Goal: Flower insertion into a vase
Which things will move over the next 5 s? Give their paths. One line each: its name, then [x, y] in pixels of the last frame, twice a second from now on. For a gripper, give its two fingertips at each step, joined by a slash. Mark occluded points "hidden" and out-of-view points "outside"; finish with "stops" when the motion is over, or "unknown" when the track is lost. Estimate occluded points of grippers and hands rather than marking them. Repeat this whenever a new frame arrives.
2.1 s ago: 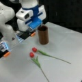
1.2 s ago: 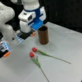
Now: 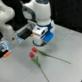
red tulip: [50, 56] [50, 56] [50, 56] [50, 56] [50, 56] [50, 56] [50, 56] [50, 56] [50, 57] [50, 54] [50, 48]
gripper: [43, 45]/[49, 39] [45, 50]/[51, 43] [46, 51]/[52, 45] [46, 53]/[52, 47] [46, 56]/[53, 50] [47, 59]/[53, 53] [47, 60]/[53, 54] [47, 59]/[52, 55] [49, 57]/[50, 56] [49, 54]/[50, 54] [49, 47]/[50, 47]

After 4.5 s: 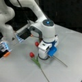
red tulip: [50, 54] [50, 48] [49, 42] [46, 37] [44, 33] [36, 24] [36, 24] [35, 20] [34, 17] [34, 13] [31, 14]
gripper: [49, 54]/[50, 54] [49, 47]/[50, 47] [48, 42]/[48, 42] [46, 38]/[46, 37] [42, 33]/[42, 33] [35, 25]/[35, 24] [34, 24]/[35, 24] [36, 19]/[36, 19] [34, 16]/[34, 16] [34, 14]/[34, 14] [31, 14]/[31, 14]

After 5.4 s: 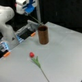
red tulip: [29, 14] [27, 14] [28, 14] [29, 14] [32, 15] [34, 17] [36, 22] [35, 23] stops
gripper: [28, 15]/[28, 14] [27, 15]/[27, 15] [28, 15]/[28, 14] [29, 13]/[29, 13] [31, 15]/[31, 14] [34, 19]/[34, 19] [37, 24]/[37, 24] [37, 26]/[40, 24] [37, 26]/[44, 22] [42, 29]/[49, 25] [40, 30]/[48, 26]

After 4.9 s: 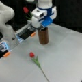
gripper: [41, 30]/[48, 25] [38, 36]/[47, 31] [34, 45]/[44, 39] [34, 50]/[43, 43] [33, 59]/[42, 52] [35, 67]/[43, 59] [35, 74]/[42, 66] [36, 75]/[43, 67] [36, 76]/[43, 68] [38, 75]/[44, 68] [41, 71]/[42, 70]

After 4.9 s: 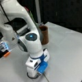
red tulip: [35, 23] [35, 23] [35, 23] [35, 23] [35, 23] [35, 23] [35, 23] [36, 23] [38, 22] [39, 21] [39, 21]
red tulip: [40, 67] [41, 69] [41, 64] [41, 58] [42, 52] [41, 43] [39, 35] [38, 29] [37, 23] [36, 18] [34, 16]
gripper: [41, 72]/[43, 69] [42, 71]/[42, 70] [43, 69]/[43, 69] [42, 62]/[42, 62] [43, 52]/[43, 52] [42, 41]/[43, 41] [41, 35]/[41, 35] [41, 25]/[41, 25] [39, 22]/[39, 22] [37, 19]/[37, 19] [34, 17]/[35, 17]

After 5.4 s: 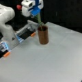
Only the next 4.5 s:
red tulip: [32, 16] [30, 14] [29, 13] [29, 13] [30, 13] [31, 13] [32, 12] [35, 14] [38, 18] [39, 21]
gripper: [33, 17]/[34, 17] [31, 15]/[32, 15] [30, 15]/[30, 15] [30, 15]/[30, 15] [31, 14]/[31, 14] [32, 14]/[33, 14] [34, 14]/[34, 13] [36, 17]/[36, 17] [40, 23]/[40, 22] [42, 24]/[42, 24]

